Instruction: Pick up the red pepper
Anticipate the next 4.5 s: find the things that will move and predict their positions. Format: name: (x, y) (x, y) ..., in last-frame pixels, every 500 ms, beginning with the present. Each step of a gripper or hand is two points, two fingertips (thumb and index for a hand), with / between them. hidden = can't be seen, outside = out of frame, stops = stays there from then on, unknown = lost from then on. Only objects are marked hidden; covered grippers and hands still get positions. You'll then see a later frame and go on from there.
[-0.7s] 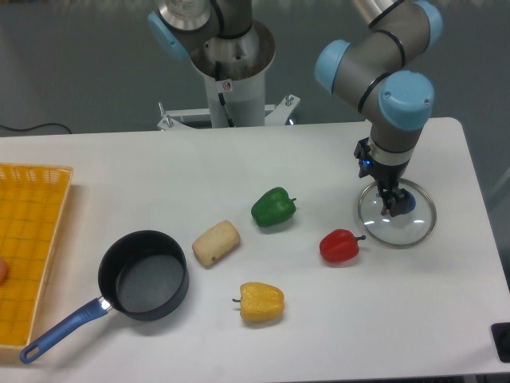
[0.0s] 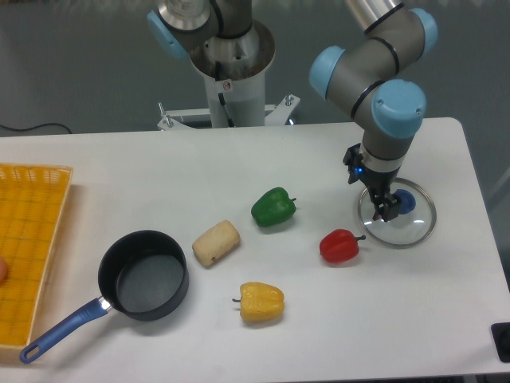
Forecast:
black saucepan with blue handle: (135, 282) (135, 282) (135, 282) (135, 282) (138, 289) (157, 292) (179, 283) (182, 275) stops
beige bread roll: (216, 243) (216, 243) (216, 243) (216, 243) (216, 243) (218, 239) (225, 228) (229, 222) stops
human hand: outside outside outside (49, 369)/(33, 367) (76, 372)/(60, 361) (115, 368)/(99, 349) (140, 355)/(121, 336) (146, 349)/(123, 327) outside outside
gripper: (376, 217)/(354, 184) (375, 225)/(346, 195) (368, 261)/(338, 229) (358, 265)/(335, 230) (352, 267)/(330, 232) (347, 265)/(327, 230) (347, 263)/(329, 232) (345, 259)/(331, 236) (347, 257)/(333, 234) (340, 250)/(325, 227)

